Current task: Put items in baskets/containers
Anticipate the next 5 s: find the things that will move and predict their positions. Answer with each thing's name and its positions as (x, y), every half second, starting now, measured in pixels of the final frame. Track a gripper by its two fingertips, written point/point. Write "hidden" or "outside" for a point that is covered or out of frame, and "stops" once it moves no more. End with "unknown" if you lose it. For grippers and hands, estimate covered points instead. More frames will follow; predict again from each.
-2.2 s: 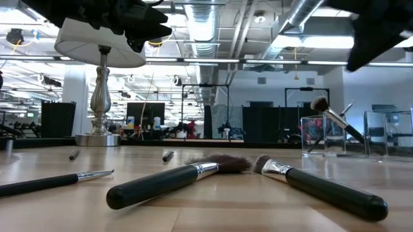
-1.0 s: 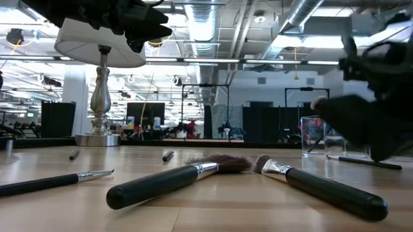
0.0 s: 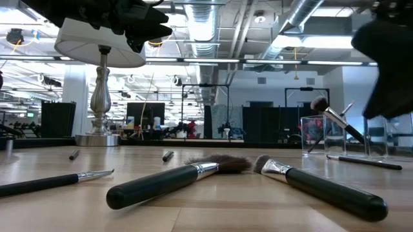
thin black liner brush: (364, 162) (361, 162) (347, 162) (344, 153) (292, 155) (274, 118) (258, 88) (258, 94) (276, 155) (303, 157) (307, 157)
small black eyeshadow brush: (168, 156) (168, 156) (168, 156) (168, 156) (168, 156) (243, 160) (281, 162) (287, 163) (288, 163) (295, 163) (298, 163)
robot's left gripper: (171, 31)/(168, 20) (171, 31)/(168, 20) (171, 31)/(168, 21) (168, 53)/(163, 42) (223, 129)/(227, 112) (238, 119)/(243, 101) (240, 105)/(244, 89) (242, 66)/(243, 47) (241, 68)/(243, 51) (239, 76)/(242, 60) (206, 55)/(202, 39)
robot's right gripper: (368, 118)/(386, 119) (367, 167)/(382, 167) (365, 180)/(366, 180) (345, 154)/(345, 154) (301, 155)/(302, 155) (274, 118)/(274, 118) (264, 90)/(264, 90) (261, 92)/(261, 92) (261, 86)/(261, 86) (256, 118)/(256, 118) (253, 55)/(254, 55)

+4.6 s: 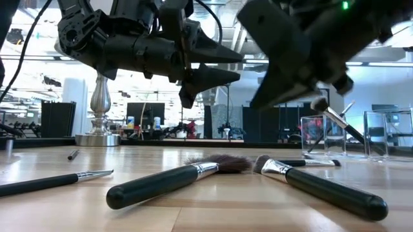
small black eyeshadow brush: (297, 163) (299, 163) (299, 163) (299, 163) (299, 163) (299, 163) (299, 163) (287, 159) (242, 139) (221, 117) (214, 110)
robot's left gripper: (240, 75)/(241, 60) (191, 47)/(186, 32) (146, 42)/(137, 26) (151, 52)/(145, 38) (153, 54)/(148, 41) (154, 57)/(151, 44) (154, 57)/(151, 44) (166, 106)/(164, 92) (195, 115)/(191, 106) (194, 118)/(190, 111) (194, 117)/(191, 111)
robot's right gripper: (253, 107)/(253, 107) (252, 53)/(254, 54) (285, 105)/(284, 101) (319, 80)/(313, 78) (304, 43)/(295, 54) (289, 142)/(281, 144) (285, 185)/(281, 183) (262, 161)/(261, 161) (215, 132)/(215, 132) (201, 114)/(201, 114) (196, 107)/(196, 107)

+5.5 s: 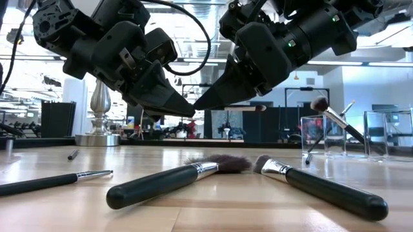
small black eyeshadow brush: (212, 108) (212, 107) (225, 84) (214, 15) (214, 11) (214, 9) (214, 6) hidden hidden hidden hidden
robot's left gripper: (193, 114)/(193, 113) (193, 114)/(193, 113) (204, 84)/(204, 83) (206, 21)/(206, 20) (206, 20)/(206, 19) (206, 21)/(206, 19) (205, 16)/(205, 14) (206, 18)/(204, 14) (206, 34)/(204, 25) stops
robot's right gripper: (196, 107)/(196, 107) (194, 99)/(196, 100) outside (248, 29)/(250, 32) (219, 8)/(222, 15) outside/(221, 9) outside outside/(214, 1) outside/(260, 0) (360, 52)/(361, 52) (384, 86)/(386, 87)

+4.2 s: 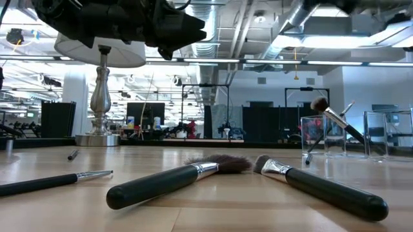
small black eyeshadow brush: hidden hidden hidden (387, 125) (388, 125) (388, 126) (382, 128) (379, 127) (379, 127) (377, 127) (358, 128)
clear acrylic organizer: (361, 135) (361, 135) (361, 135) (361, 135) (361, 135) (361, 135) (358, 135) (354, 135) (354, 135) (352, 135) (335, 135)
fluffy black blush brush: (348, 126) (348, 126) (348, 126) (348, 126) (348, 126) (348, 126) (342, 128) (339, 128) (339, 128) (337, 128) (322, 128)
slim pointed makeup brush: (331, 127) (331, 127) (331, 127) (331, 127) (331, 127) (331, 127) hidden (320, 126) (320, 126) (318, 126) (306, 127)
robot's right gripper: (303, 6)/(303, 7) (373, 68)/(374, 69) (390, 96)/(392, 96) (389, 103)/(393, 102) (333, 51)/(339, 60) (292, 116)/(304, 119) (295, 153)/(310, 153) (305, 110)/(318, 109) outside outside (406, 134)/(406, 134)

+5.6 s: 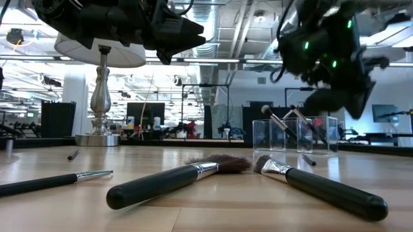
thin black liner brush: (308, 159) (308, 159) (308, 159) (308, 159) (308, 159) (308, 159) hidden hidden (310, 144) (295, 114) (272, 73)
robot's left gripper: (205, 39)/(203, 30) (205, 41)/(203, 33) (205, 38)/(204, 29) (205, 38)/(204, 29) (205, 39)/(203, 30) (205, 41)/(203, 32) (205, 42)/(203, 33) (203, 44)/(201, 36) (203, 88)/(202, 79) (203, 125)/(204, 119) (210, 79)/(211, 69)
robot's right gripper: (357, 119)/(357, 119) (341, 98)/(341, 98) (325, 141)/(328, 141) (292, 144)/(302, 145) (299, 148)/(309, 150) (299, 156)/(309, 158) (294, 170)/(303, 171) (301, 169)/(302, 169) (288, 143)/(288, 143) (267, 128)/(267, 128) (239, 79)/(240, 80)

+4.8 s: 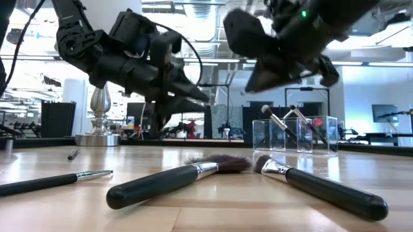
thin black liner brush: (281, 81) (257, 60) (257, 32) (248, 24) (237, 16) (235, 14) (234, 11) (234, 13) (238, 32) (252, 56) (267, 77)
robot's left gripper: (207, 108)/(208, 99) (209, 58)/(209, 48) (211, 52)/(210, 42) (211, 45)/(210, 35) (213, 27)/(211, 18) (212, 18)/(210, 8) (211, 13)/(210, 7) (211, 10)/(211, 9) (212, 18)/(212, 18) (234, 28)/(234, 28) (255, 47)/(255, 47)
robot's right gripper: (248, 92)/(248, 92) (223, 65)/(224, 65) (229, 34)/(229, 34) (230, 23)/(230, 23) (215, 14)/(216, 14) (212, 17)/(212, 18) (210, 12)/(210, 13) (208, 12)/(210, 13) (209, 4)/(212, 6) outside outside

